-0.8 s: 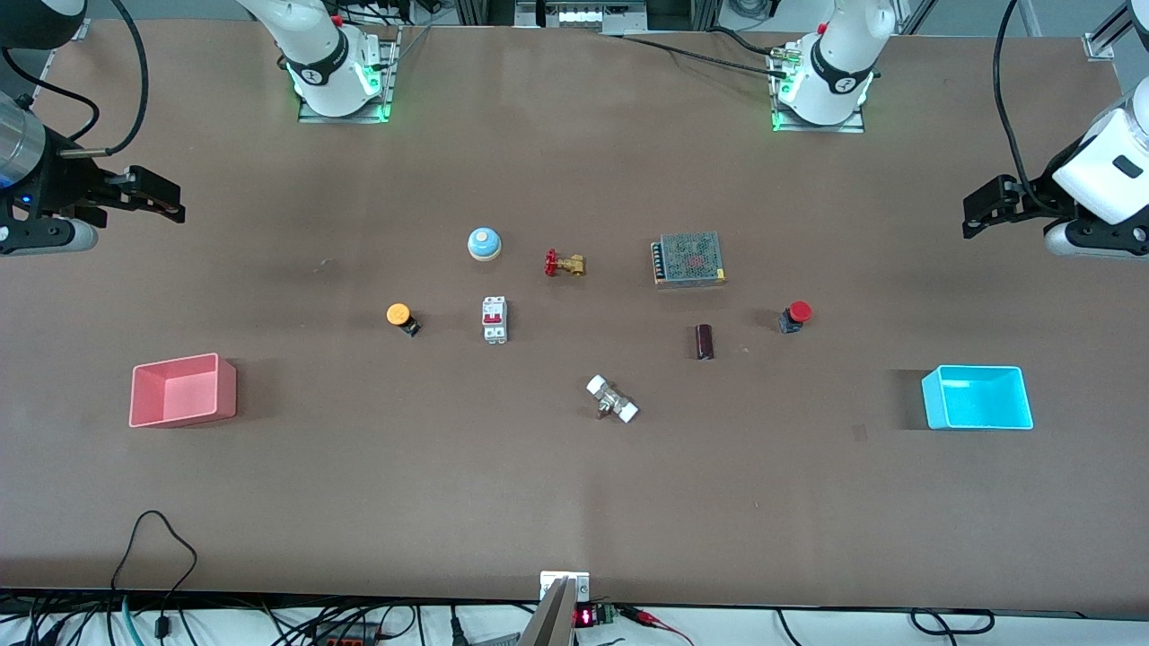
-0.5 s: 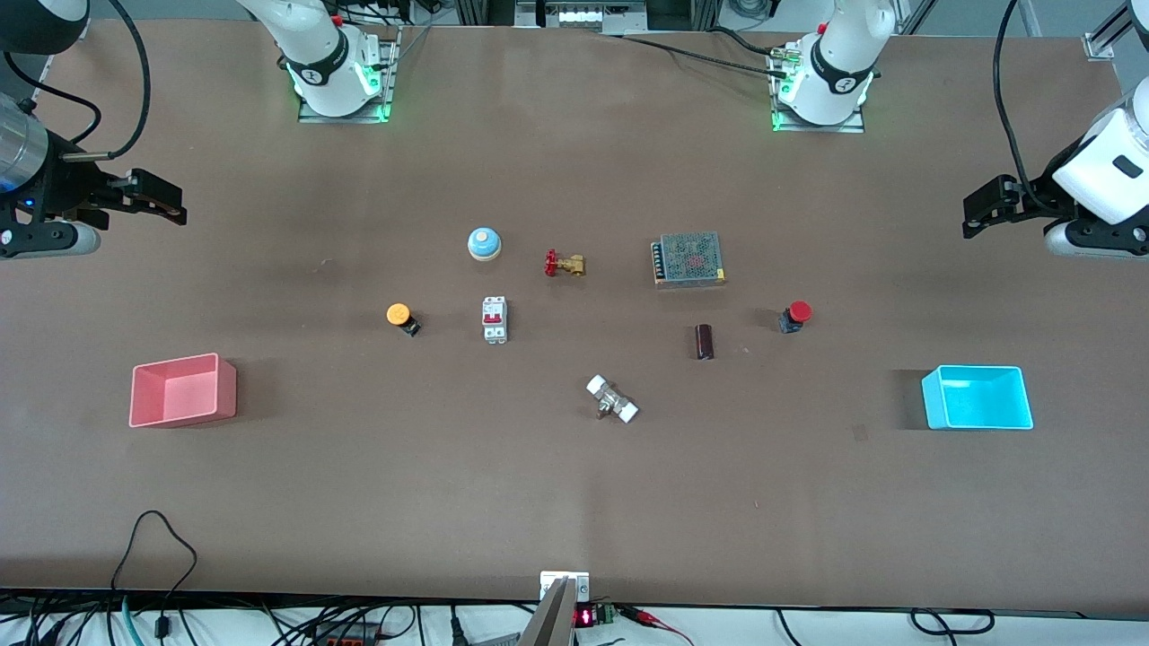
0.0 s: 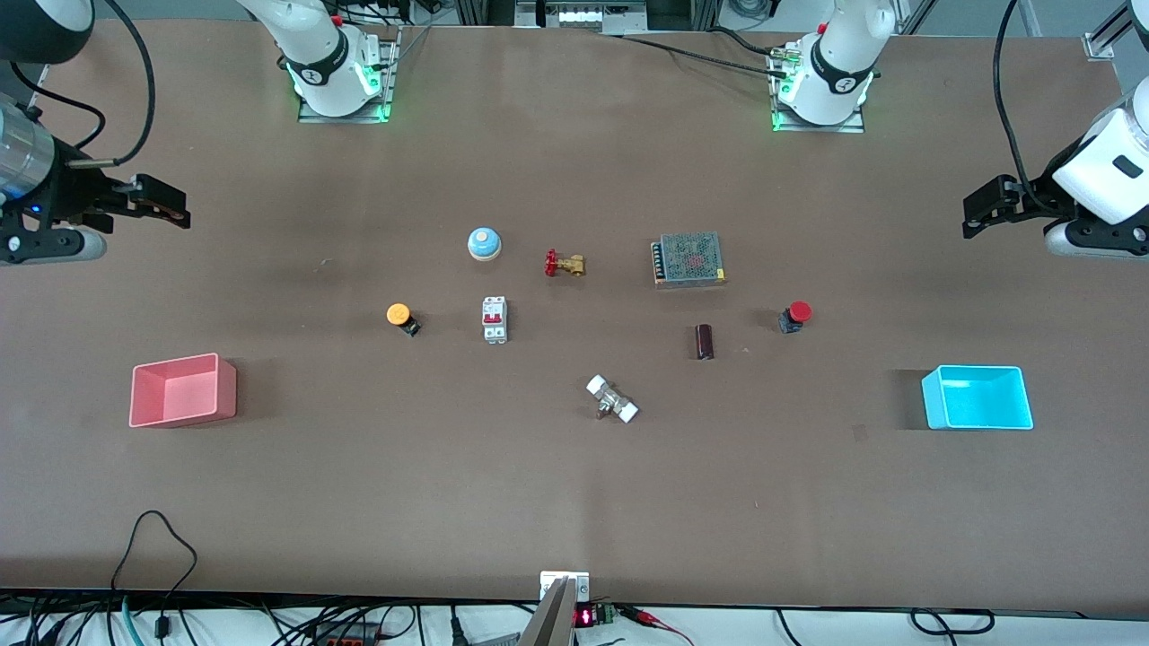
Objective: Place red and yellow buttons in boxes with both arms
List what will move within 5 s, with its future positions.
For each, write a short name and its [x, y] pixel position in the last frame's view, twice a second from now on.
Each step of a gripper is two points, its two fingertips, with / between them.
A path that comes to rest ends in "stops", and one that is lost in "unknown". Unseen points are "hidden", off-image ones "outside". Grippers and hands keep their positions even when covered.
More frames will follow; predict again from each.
red push button: [795, 316] [795, 316] [795, 316] [795, 316] [795, 316] [795, 316] [795, 316] [801, 318] [870, 339] [937, 363] [995, 386]
robot's left gripper: [967, 232]/[1041, 237] [943, 238]/[1014, 245] [872, 296]/[932, 294] [812, 323]/[864, 320] [777, 324]/[824, 323] [771, 319]/[816, 319] [775, 318]/[804, 318] [788, 326]/[805, 325] [854, 344]/[874, 343] [951, 361]/[972, 359] [978, 392]/[997, 391]
robot's right gripper: [114, 227]/[185, 222] [163, 248]/[229, 239] [239, 287]/[299, 276] [318, 291]/[372, 286] [343, 308]/[392, 318] [360, 315]/[405, 329] [370, 307]/[413, 321] [379, 309]/[421, 324] [385, 312]/[418, 323] [395, 316]/[411, 322] [380, 320]/[398, 323]

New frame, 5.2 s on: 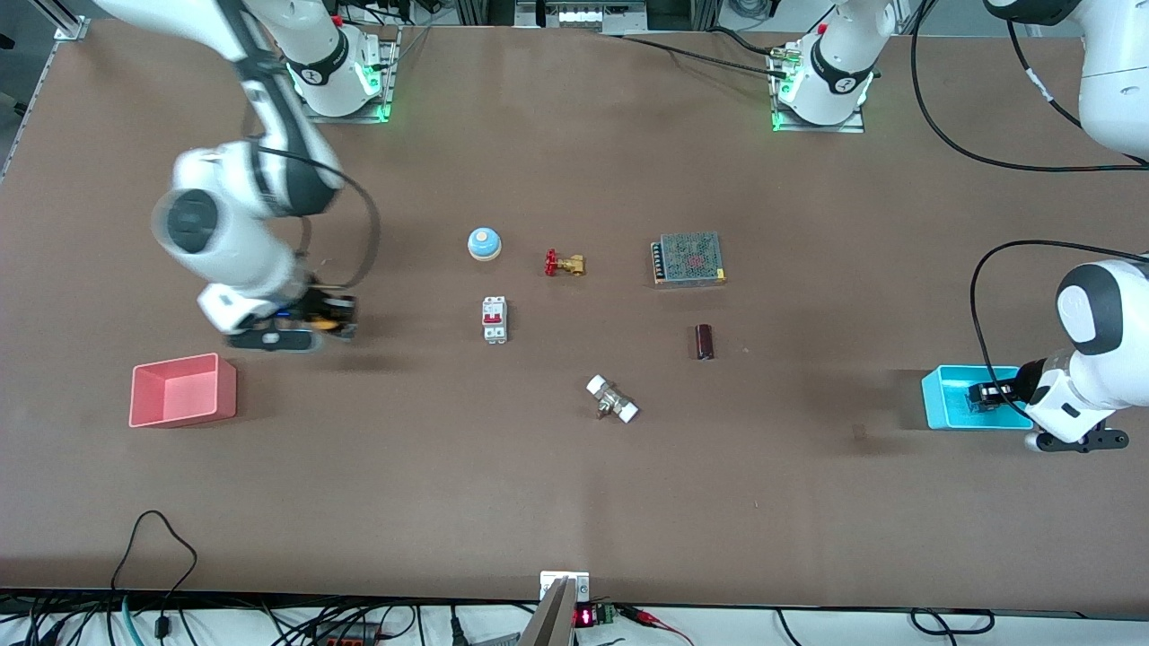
yellow push button: [332, 327] [197, 325] [155, 361] [166, 381] [166, 389] [170, 390] [174, 391] stops
robot's left gripper: [973, 398]/[992, 397] [968, 396]/[987, 394] [959, 393]/[978, 391] [956, 393]/[975, 392] [949, 396]/[995, 393] [979, 386]/[1032, 385] [977, 328]/[1043, 329] [939, 256]/[1013, 261] [950, 232]/[1024, 234] [915, 238]/[985, 241] [827, 229]/[898, 233]
robot's right gripper: [327, 323]/[347, 324] [187, 326]/[209, 323] [148, 362]/[170, 357] [162, 385]/[182, 379] [156, 389]/[176, 384] [163, 392]/[183, 387] [167, 392]/[186, 387] [168, 392]/[193, 386] [154, 396]/[198, 384] [129, 346]/[186, 338] [104, 232]/[173, 228]

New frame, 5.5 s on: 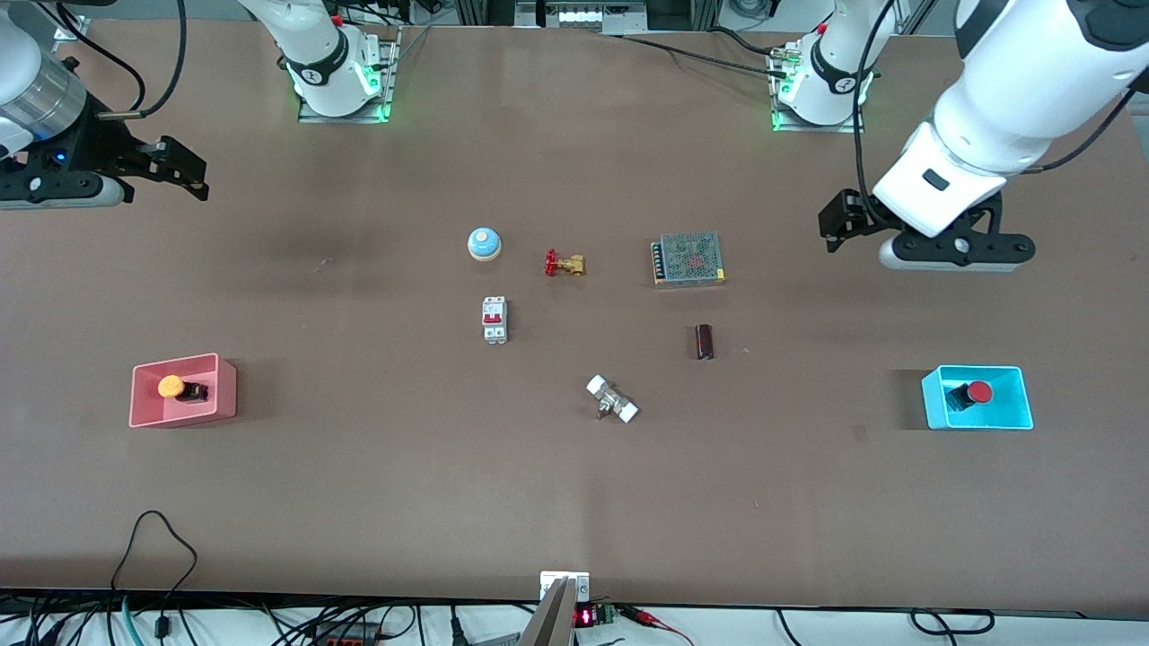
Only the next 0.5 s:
robot's left gripper: [832, 245]/[904, 247] [899, 248]/[974, 249]
robot's right gripper: [133, 197]/[201, 195] [114, 211]/[185, 209]

